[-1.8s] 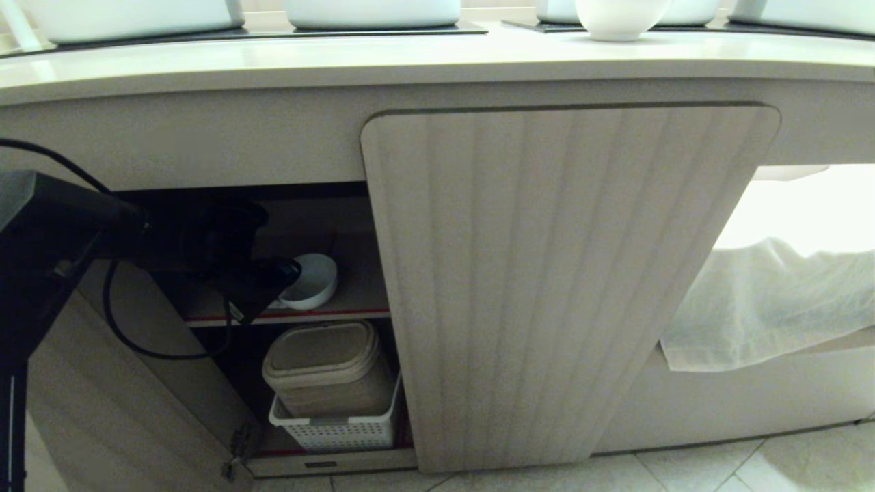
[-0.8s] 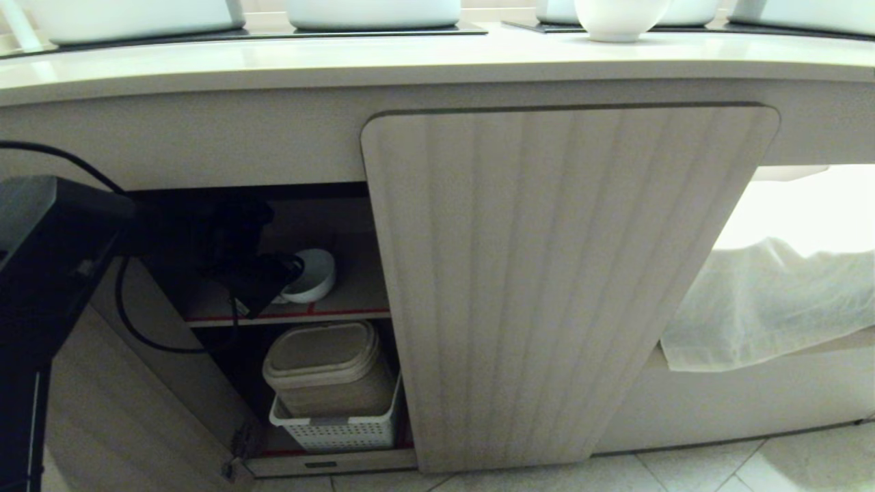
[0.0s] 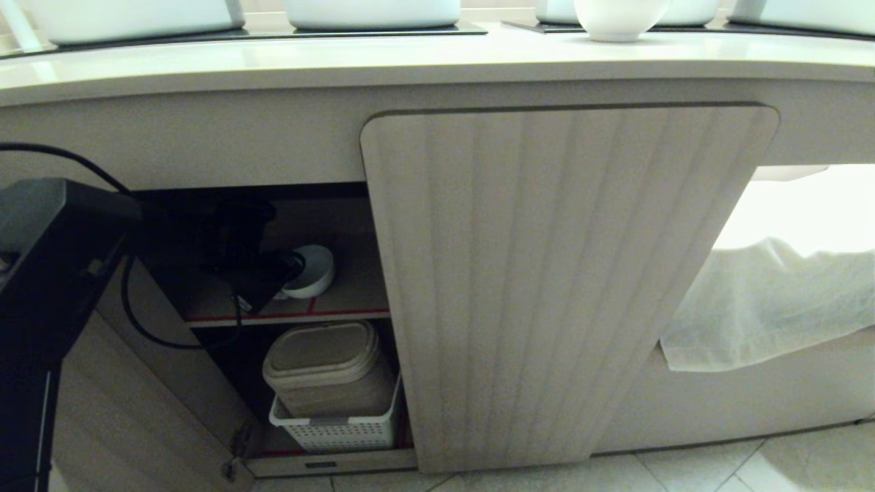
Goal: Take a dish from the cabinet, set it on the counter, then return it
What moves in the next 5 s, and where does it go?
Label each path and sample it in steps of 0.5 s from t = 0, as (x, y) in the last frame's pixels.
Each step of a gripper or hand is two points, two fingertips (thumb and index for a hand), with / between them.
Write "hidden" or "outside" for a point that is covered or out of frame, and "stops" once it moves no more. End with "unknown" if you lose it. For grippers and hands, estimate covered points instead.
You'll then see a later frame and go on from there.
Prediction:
robot's left gripper: (277, 296)/(281, 293) (276, 295)/(280, 292) (275, 295)/(279, 291) (269, 298)/(283, 285) (260, 305)/(289, 276) (258, 300)/(293, 264) (255, 296)/(291, 259) (255, 292)/(291, 253) (253, 294)/(290, 254) (247, 281)/(285, 243) (242, 270)/(283, 236)

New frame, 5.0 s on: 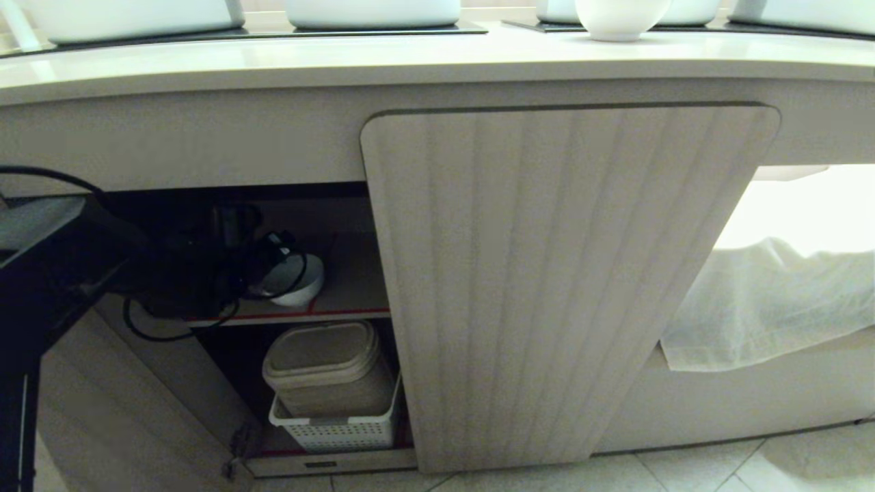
robot's left gripper: (242, 270)/(283, 236) (236, 260)/(281, 233) (239, 256)/(273, 239) (251, 250)/(252, 249) (244, 257)/(245, 257) (229, 265)/(231, 264) (211, 271)/(213, 271) (204, 283)/(206, 282) (170, 301)/(172, 301) (109, 331)/(112, 331) (50, 381)/(53, 381)

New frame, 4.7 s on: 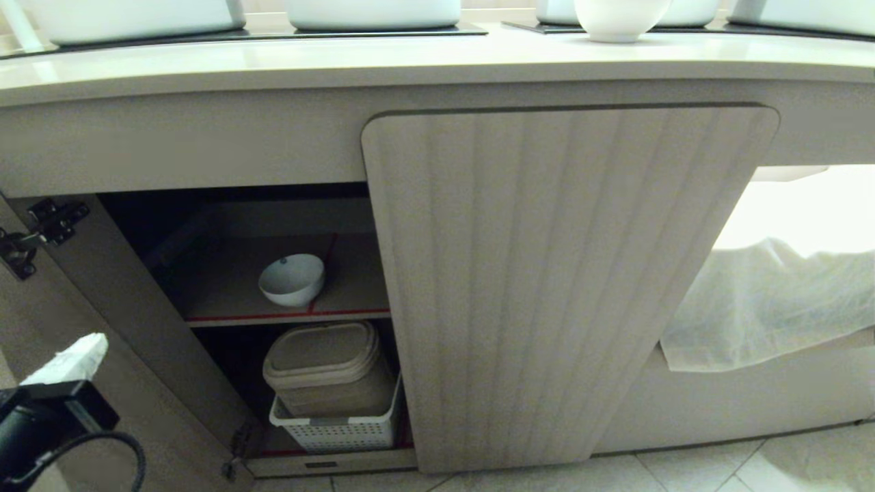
robot's left gripper: (88, 340)/(91, 339) (32, 416)/(35, 415) outside outside stops

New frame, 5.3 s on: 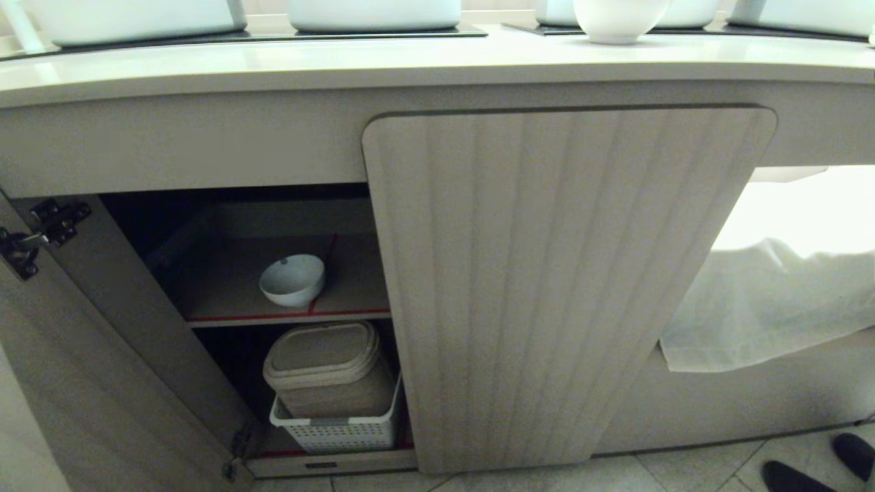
small white bowl: (291, 280) (291, 280) (295, 274) (299, 268) (305, 260) (319, 234) (332, 212) (341, 196) stops
white tray of eggs: (872, 40) (872, 40) (868, 37) (864, 34) (856, 30) (833, 25) (813, 20) (795, 17) stops
human hand: outside outside outside outside outside (848, 11)/(835, 22) (826, 7)/(817, 18) (792, 5)/(784, 19) outside outside outside

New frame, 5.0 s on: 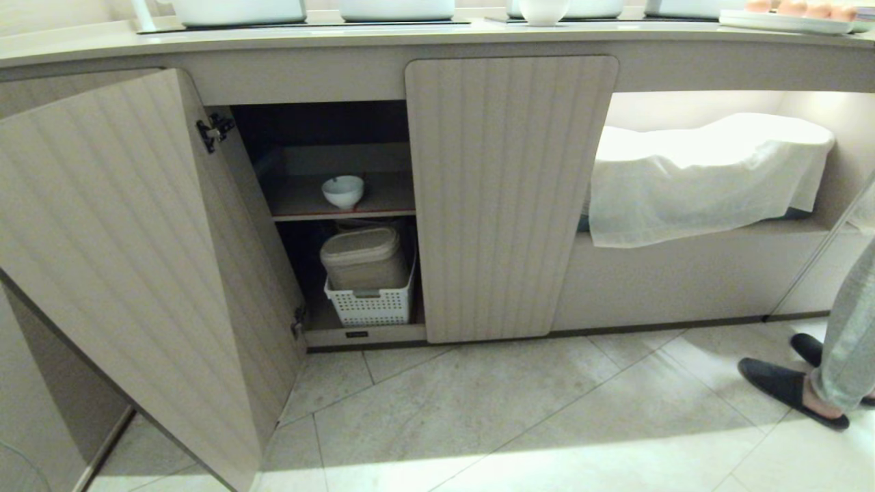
small white bowl: (343, 191) (360, 191) (394, 191) (411, 192) (428, 192) (444, 193) stops
white tray of eggs: (789, 16) (808, 18) (833, 19) (841, 20) (849, 21) (857, 22) stops

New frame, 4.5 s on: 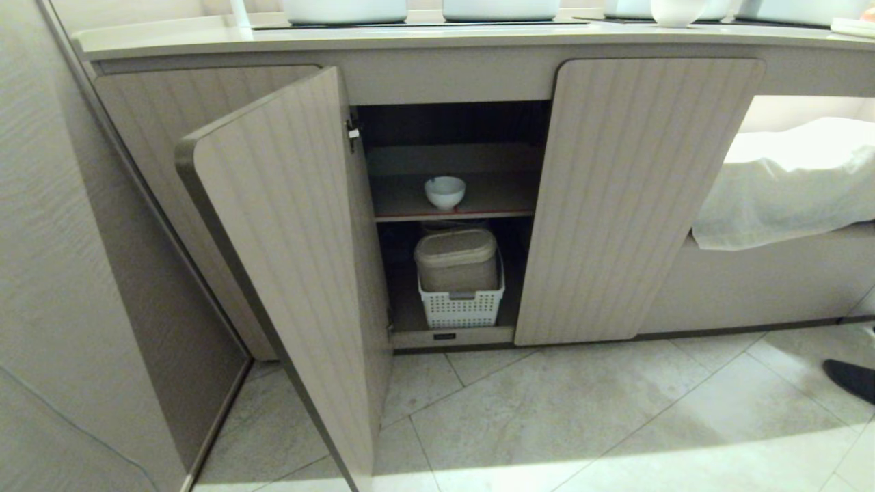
robot's left gripper: outside outside outside outside outside outside (63, 299)/(66, 299) (121, 262)/(124, 262) (169, 252)/(172, 252) (191, 251)/(194, 251) (216, 246)/(218, 246)

